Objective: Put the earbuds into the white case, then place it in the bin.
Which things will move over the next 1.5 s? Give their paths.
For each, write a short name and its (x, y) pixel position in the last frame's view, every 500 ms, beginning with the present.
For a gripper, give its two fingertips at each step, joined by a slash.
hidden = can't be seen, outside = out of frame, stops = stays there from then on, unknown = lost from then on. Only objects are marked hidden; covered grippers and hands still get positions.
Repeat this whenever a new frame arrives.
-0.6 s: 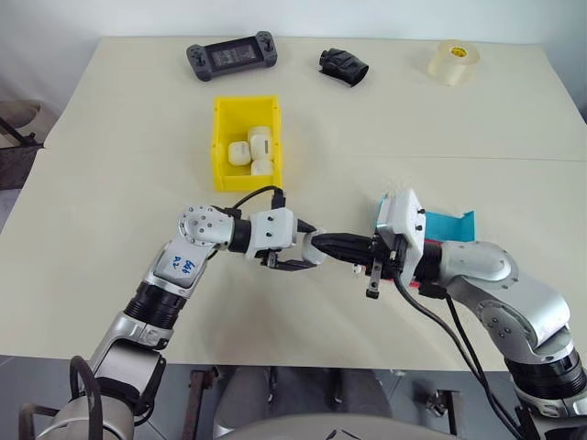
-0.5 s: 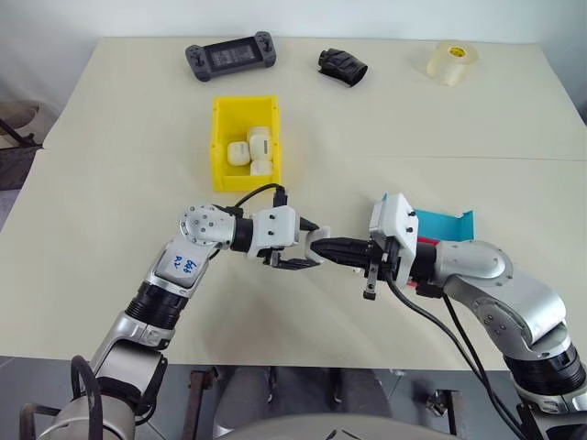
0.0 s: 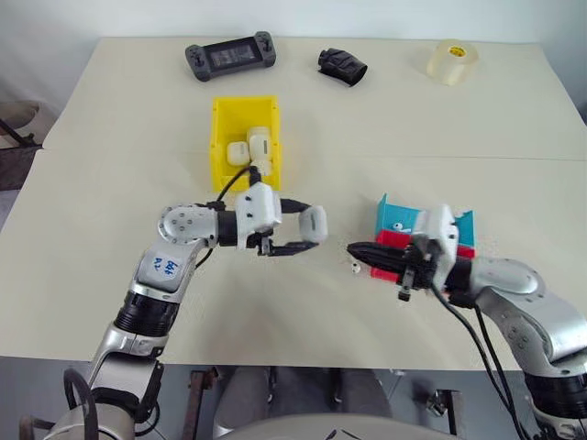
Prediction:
white earbud case: (314, 225) (239, 126) (251, 126) (241, 166)
left gripper: (314, 208)/(319, 243) (230, 122)/(258, 136) (229, 112)/(271, 126) (235, 163)/(265, 200)
right gripper: (348, 246)/(347, 248) (396, 224)/(368, 260) (397, 214)/(367, 249) (396, 215)/(370, 251)

